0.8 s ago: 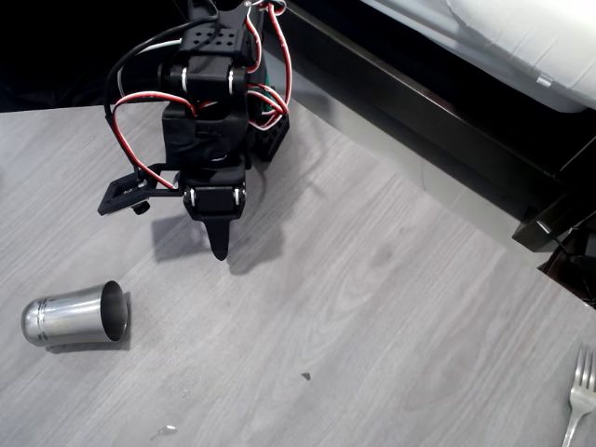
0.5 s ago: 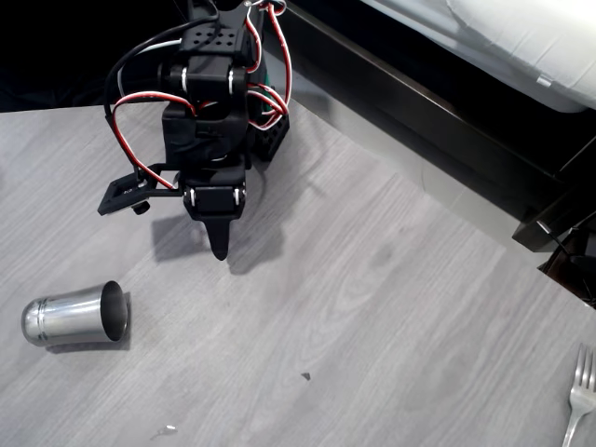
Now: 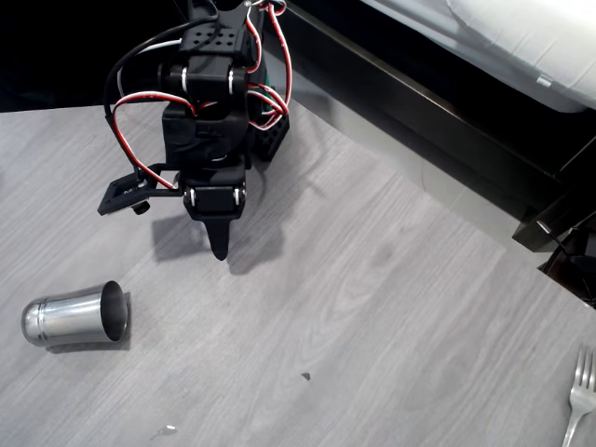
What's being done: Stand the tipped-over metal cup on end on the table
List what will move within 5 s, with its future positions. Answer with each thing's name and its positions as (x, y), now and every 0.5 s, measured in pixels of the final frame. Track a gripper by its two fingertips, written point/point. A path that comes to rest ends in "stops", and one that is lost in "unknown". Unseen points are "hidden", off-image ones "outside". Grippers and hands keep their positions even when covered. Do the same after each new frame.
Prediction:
metal cup: (75, 316) (75, 316) (75, 316) (75, 316) (75, 316) (75, 316) (75, 316) (76, 317) (75, 318) (55, 313) (111, 315)
gripper: (219, 260)/(219, 260) (226, 259)/(226, 260) (171, 254)/(170, 255) (18, 266)/(17, 266) (8, 283)/outside (46, 285)/(31, 339) (59, 296)/(52, 349) (58, 305)/(52, 358) (63, 310)/(59, 343) (35, 310)/(29, 346) (59, 337)/(76, 364)

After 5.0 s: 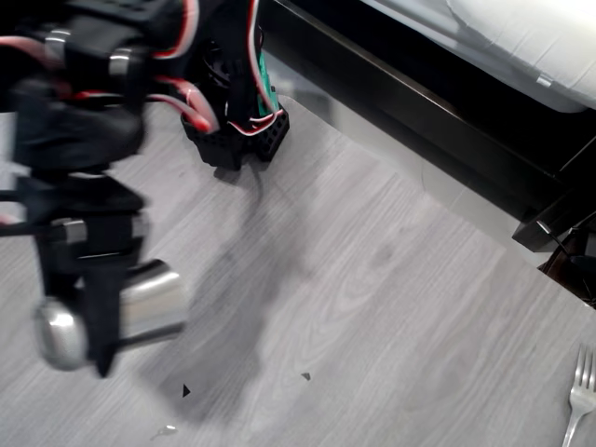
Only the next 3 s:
metal cup: (111, 315) (114, 362) (137, 370) (161, 378) (178, 382) stops
gripper: (59, 337)/(76, 364) (77, 383)/(115, 397) (119, 414)/(162, 422) (147, 421)/(185, 428) (146, 411)/(195, 422) (104, 404)/(168, 419) (68, 345)/(69, 350)

